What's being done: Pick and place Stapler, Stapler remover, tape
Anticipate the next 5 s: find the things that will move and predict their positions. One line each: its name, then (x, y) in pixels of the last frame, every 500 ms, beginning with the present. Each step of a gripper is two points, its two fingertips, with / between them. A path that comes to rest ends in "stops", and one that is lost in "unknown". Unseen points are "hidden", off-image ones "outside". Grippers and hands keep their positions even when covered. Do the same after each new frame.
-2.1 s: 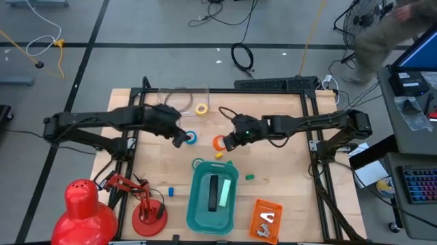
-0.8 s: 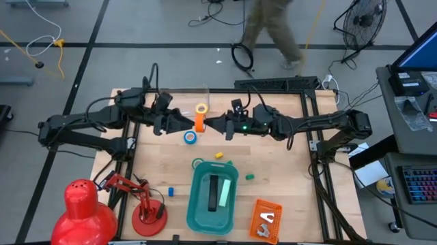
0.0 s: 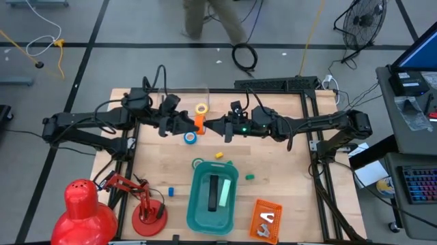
orange tape roll: (199, 125) (196, 124) (188, 114) (186, 107) (185, 106) (185, 108) (187, 110) (188, 110) stops
robot's left gripper: (202, 127)/(198, 129) (197, 127)/(196, 127) (191, 116)/(190, 116) (189, 107)/(190, 107) (190, 106)/(191, 106) (190, 108)/(191, 108) (191, 113)/(192, 113) (190, 113)/(194, 113) (195, 110)/(200, 110) (196, 99)/(200, 99) (204, 96)/(207, 95)
robot's right gripper: (204, 122)/(204, 122) (203, 127)/(203, 125) (205, 133)/(204, 131) (206, 145)/(206, 143) (225, 133)/(225, 130) (230, 126)/(230, 123) stops

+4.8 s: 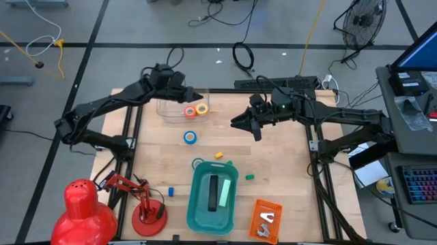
robot's left gripper: (200, 97)/(203, 97) (206, 94)/(208, 94) (208, 96)/(210, 96) (209, 96)/(211, 96) (209, 96)/(211, 96) (209, 96)/(211, 97) (211, 101)/(212, 102) (214, 115)/(214, 117) (214, 126)/(214, 129) (202, 143)/(201, 147) (195, 160)/(193, 165)
robot's right gripper: (231, 125)/(231, 122) (231, 125)/(231, 122) (231, 125)/(231, 122) (230, 124)/(231, 121) (230, 123)/(230, 120) (230, 123)/(230, 120) (230, 123)/(230, 120) (230, 124)/(230, 121) (246, 150)/(245, 146) (247, 179)/(246, 173) (244, 181)/(244, 175)

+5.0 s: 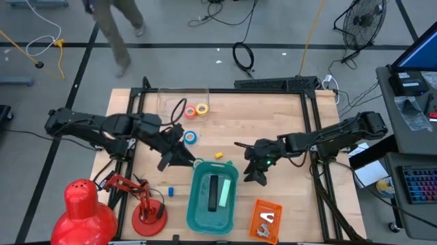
robot's left gripper: (195, 160)/(193, 165) (193, 167)/(191, 172) (190, 172)/(188, 178) stops
robot's right gripper: (244, 181)/(244, 175) (251, 181)/(252, 173) (250, 179)/(251, 171) (247, 183)/(248, 175) (248, 183)/(249, 176) (249, 181)/(249, 178) (244, 169)/(245, 166) (221, 178)/(222, 176) (214, 190)/(215, 188) (223, 186)/(222, 183) (224, 184)/(222, 181)

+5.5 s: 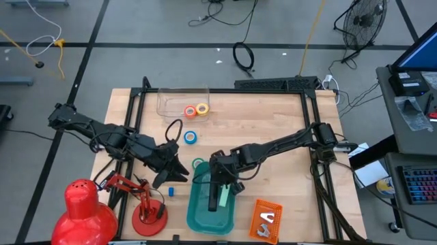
robot's left gripper: (189, 175)/(187, 181) (190, 174)/(188, 180) (190, 174)/(188, 180) (187, 178)/(186, 185) (187, 179)/(185, 185) (187, 179)/(185, 185) (191, 170)/(190, 176) (187, 149)/(189, 154) (158, 154)/(163, 158) (156, 172)/(162, 175) (163, 184)/(169, 186)
robot's right gripper: (220, 180)/(219, 177) (223, 187)/(221, 184) (218, 184)/(217, 181) (220, 183)/(218, 180) (221, 183)/(218, 179) (218, 182)/(216, 178) (199, 172)/(198, 166) (213, 161)/(214, 156) (221, 157)/(223, 152) (220, 152)/(221, 148) (212, 152)/(214, 148)

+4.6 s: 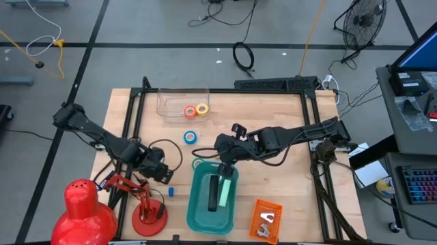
small blue stapler: (171, 192) (171, 192) (171, 192) (171, 192) (171, 192) hidden hidden (175, 149) (174, 151) (178, 154) (180, 158)
robot's left gripper: (156, 175)/(162, 178) (162, 185)/(168, 187) (165, 188)/(171, 189) (168, 193)/(174, 195) (170, 191)/(175, 193) (171, 192)/(173, 193) (168, 179)/(170, 180) (176, 151)/(175, 151) (176, 152)/(174, 152) (178, 154)/(176, 155) (182, 157)/(179, 158)
robot's right gripper: (218, 152)/(220, 148) (211, 152)/(213, 148) (210, 152)/(212, 148) (210, 152)/(211, 148) (207, 153)/(209, 148) (207, 153)/(209, 148) (204, 155)/(206, 151) (188, 164)/(188, 159) (181, 163)/(181, 160) stops

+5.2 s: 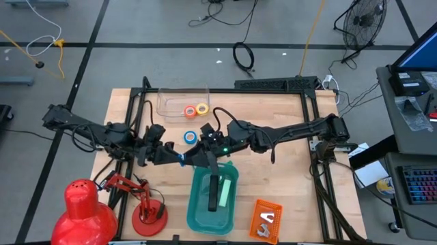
small green stapler: (206, 189) (206, 189) (206, 189) (206, 189) (206, 189) hidden hidden hidden (211, 178) (211, 179) (209, 184)
small blue stapler: (182, 160) (180, 159) (179, 156) (178, 157) (179, 162) hidden hidden hidden (208, 182) (207, 183) (205, 190)
teal plastic bin: (212, 197) (212, 197) (212, 197) (212, 197) (213, 197) (213, 194) (214, 192) (217, 183) (217, 183) (217, 185) (214, 195)
black stapler: (213, 193) (213, 193) (213, 193) (213, 193) (213, 193) (214, 191) (214, 189) (218, 180) (218, 180) (217, 181) (215, 190)
pale mint stapler: (225, 193) (225, 193) (225, 193) (225, 193) (225, 192) (225, 190) (226, 188) (229, 179) (229, 179) (228, 181) (226, 191)
robot's left gripper: (185, 160)/(183, 161) (184, 158)/(182, 159) (186, 157)/(182, 159) (182, 147)/(178, 149) (179, 140)/(177, 143) (178, 138)/(178, 141) (178, 137)/(178, 139) (178, 139)/(178, 140) (178, 139)/(178, 141) stops
robot's right gripper: (182, 161)/(182, 156) (182, 159)/(182, 157) (182, 159)/(182, 157) (181, 157)/(181, 155) (193, 183)/(193, 182) (206, 190)/(206, 188) (203, 186)/(204, 184) (205, 179)/(207, 175) (212, 144)/(214, 142) (225, 139)/(225, 139) (225, 159)/(225, 159)

